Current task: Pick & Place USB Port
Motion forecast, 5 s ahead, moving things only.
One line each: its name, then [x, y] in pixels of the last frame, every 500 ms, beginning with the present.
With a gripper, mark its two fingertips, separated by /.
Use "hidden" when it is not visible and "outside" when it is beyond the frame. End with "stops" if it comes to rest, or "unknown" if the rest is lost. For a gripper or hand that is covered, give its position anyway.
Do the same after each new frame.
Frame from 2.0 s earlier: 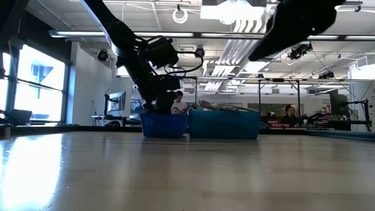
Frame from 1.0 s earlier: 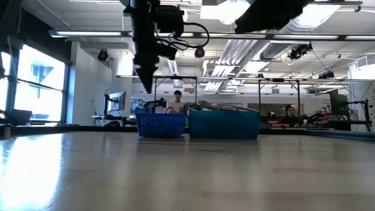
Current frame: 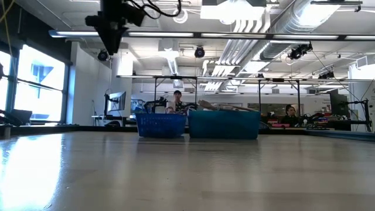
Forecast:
robot's left gripper: [117, 52]/[113, 55] [75, 28]/[75, 28] [62, 7]/[62, 7] [74, 15]/[74, 15] [91, 30]/[91, 30] [100, 44]/[100, 44] [102, 53]/[102, 53] [102, 59]/[102, 59] stops
robot's right gripper: outside outside outside outside outside [309, 13]/[309, 13] [306, 30]/[306, 30] [306, 48]/[306, 48] [321, 40]/[321, 40] [311, 17]/[311, 17] [304, 23]/[304, 23]

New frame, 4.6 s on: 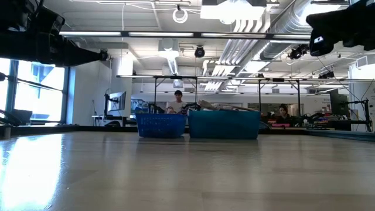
robot's right gripper: [309, 17]/[309, 17] [304, 23]/[304, 23] [307, 22]/[307, 22] [314, 20]/[314, 20] [314, 20]/[314, 20] [316, 19]/[316, 19] [316, 23]/[316, 23] [312, 37]/[312, 37] stops

